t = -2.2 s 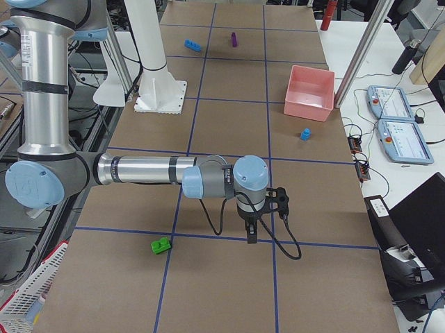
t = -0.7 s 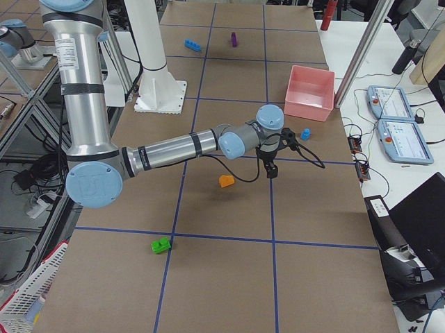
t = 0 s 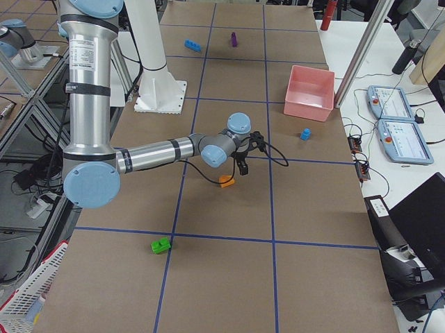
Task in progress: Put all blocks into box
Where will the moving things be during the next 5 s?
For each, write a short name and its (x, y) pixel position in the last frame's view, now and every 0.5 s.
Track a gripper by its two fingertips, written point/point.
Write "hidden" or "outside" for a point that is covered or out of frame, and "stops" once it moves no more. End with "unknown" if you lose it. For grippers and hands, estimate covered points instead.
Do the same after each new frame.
orange block: (227, 181) (227, 181) (227, 181) (227, 181) (227, 181) (230, 174) (236, 162) (245, 147) (257, 130) (269, 112) (274, 105)
robot's left gripper: outside/(257, 3) outside/(257, 3) outside/(256, 3) outside/(256, 3) outside/(256, 3) outside/(256, 3) (258, 2)/(253, 7) (248, 10)/(239, 13) (240, 22)/(229, 24) (237, 31)/(226, 32) (238, 37)/(227, 39)
robot's right gripper: (234, 158)/(240, 174) (224, 164)/(230, 180) (228, 162)/(232, 180) (223, 168)/(228, 184) (222, 173)/(227, 185) (225, 175)/(228, 181) (231, 162)/(233, 168) (246, 145)/(248, 152) (261, 123)/(262, 129) (268, 108)/(269, 115) (271, 102)/(271, 109)

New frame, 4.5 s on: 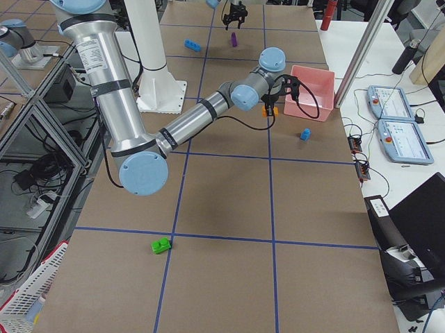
orange block: (270, 112) (274, 105) (278, 97) (283, 90) (294, 84) (305, 79) (306, 89) (306, 99) (306, 102) hidden hidden
purple block: (234, 40) (235, 40) (235, 40) (235, 39) (238, 38) (240, 37) (252, 35) (264, 33) hidden (305, 51) hidden
robot's left gripper: (237, 31)/(226, 32) (238, 37)/(227, 39) (236, 40)/(228, 41) (234, 40)/(230, 41) (232, 39)/(229, 39) (238, 39)/(235, 39) (247, 37)/(245, 38) (260, 35)/(258, 35) (283, 40)/(283, 40) (306, 54)/(306, 55) (309, 71)/(310, 73)
robot's right gripper: (269, 107)/(269, 114) (271, 102)/(271, 109) (271, 99)/(272, 106) (280, 88)/(281, 95) (293, 78)/(294, 84) (302, 76)/(303, 81) (307, 80)/(309, 87) (312, 62)/(314, 77) (310, 75)/(315, 88) (306, 108)/(314, 122) (306, 117)/(314, 130)

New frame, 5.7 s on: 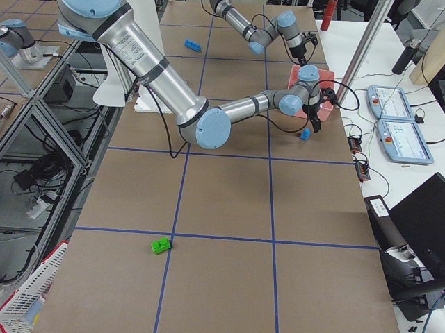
small blue block: (305, 135) (305, 135) (305, 135) (305, 135) (304, 135) (312, 124) (319, 110) (320, 94) (318, 85) (308, 91) (301, 96)
robot's left gripper: (307, 74)/(308, 78) (306, 71)/(308, 78) (306, 71)/(308, 78) (306, 71)/(308, 77) (306, 71)/(309, 77) (307, 70)/(309, 76) (304, 60)/(306, 68) (286, 41)/(285, 48) (260, 25)/(256, 32) (246, 20)/(242, 27) (230, 24)/(224, 31)
robot's right gripper: (310, 119)/(317, 132) (307, 120)/(315, 131) (306, 126)/(314, 138) (307, 133)/(312, 140) (307, 134)/(310, 138) (317, 125)/(320, 129) (323, 109)/(325, 114) (329, 87)/(331, 93) (323, 81)/(325, 86) (314, 77)/(318, 86) (315, 69)/(320, 82)

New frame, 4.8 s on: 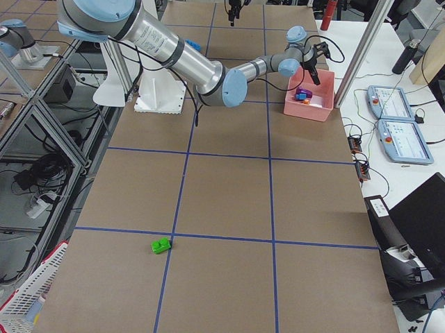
long blue block: (193, 46) (193, 46) (193, 46) (193, 46) (193, 46) (193, 46) (196, 44) (204, 40) (211, 36) (227, 31) (239, 28)
robot's left gripper: (237, 20)/(232, 27) (219, 30)/(212, 36) (205, 33)/(197, 38) (197, 37)/(189, 42) (194, 40)/(186, 46) (196, 43)/(188, 49) (194, 46)/(191, 48) (192, 38)/(189, 40) (204, 37)/(201, 39) (230, 33)/(229, 35) (245, 30)/(244, 31)
robot's right gripper: (314, 72)/(319, 84) (318, 68)/(321, 81) (315, 72)/(318, 86) (306, 83)/(309, 98) (301, 93)/(305, 109) (298, 105)/(303, 122) (299, 107)/(304, 124) (293, 118)/(298, 136) (277, 139)/(281, 157) (261, 166)/(266, 186) (232, 195)/(237, 216)

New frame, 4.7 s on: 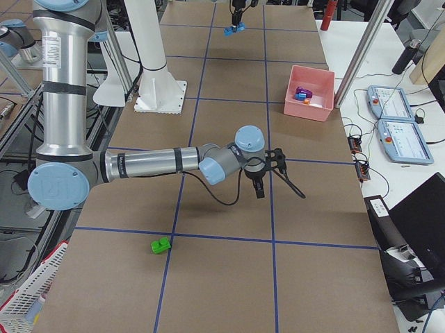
long blue block: (234, 29) (241, 28) (247, 27) (252, 27) (256, 27) (261, 27) (274, 29) (286, 32) (303, 45) (304, 66) (302, 89)
green block: (161, 246) (161, 246) (161, 246) (161, 246) (161, 246) (161, 246) (161, 246) (161, 241) (164, 238) (189, 227) (219, 215)
robot's left gripper: (236, 32)/(235, 33) (248, 29)/(247, 31) (250, 29)/(249, 31) (251, 29)/(249, 30) (253, 28)/(252, 29) (263, 29)/(262, 31) (276, 32)/(275, 34) (287, 34)/(287, 36) (307, 50)/(307, 52) (311, 68)/(312, 70) (306, 70)/(309, 76)
robot's right gripper: (255, 177)/(259, 197) (218, 201)/(222, 222) (188, 211)/(191, 232) (173, 224)/(179, 244) (166, 229)/(172, 250) (164, 231)/(169, 250) (164, 239)/(166, 250) (165, 235)/(167, 242) (170, 231)/(171, 239) (194, 227)/(196, 236) (226, 209)/(229, 218)

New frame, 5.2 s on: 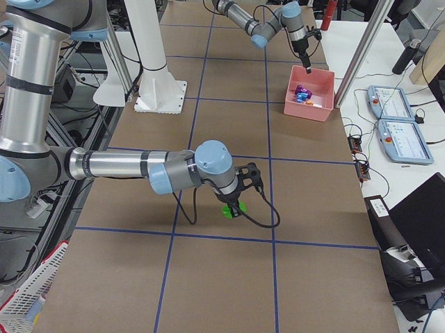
green block: (234, 210) (266, 151) (285, 114) (293, 95) (298, 82) (295, 93) hidden hidden hidden hidden (293, 95)
robot's left gripper: (305, 66)/(308, 72) (299, 46)/(304, 51) (292, 26)/(296, 31) (288, 17)/(289, 22) (286, 12)/(287, 18) (284, 6)/(284, 12) (280, 3)/(279, 10) outside/(270, 5) outside outside outside
robot's right gripper: (245, 193)/(248, 202) (279, 141)/(281, 149) (287, 91)/(288, 98) (294, 74)/(295, 79) (301, 76)/(301, 81) (301, 76)/(301, 83) (304, 67)/(305, 81) (297, 88)/(301, 101) (289, 131)/(298, 144) (279, 176)/(291, 193) (267, 200)/(278, 221)

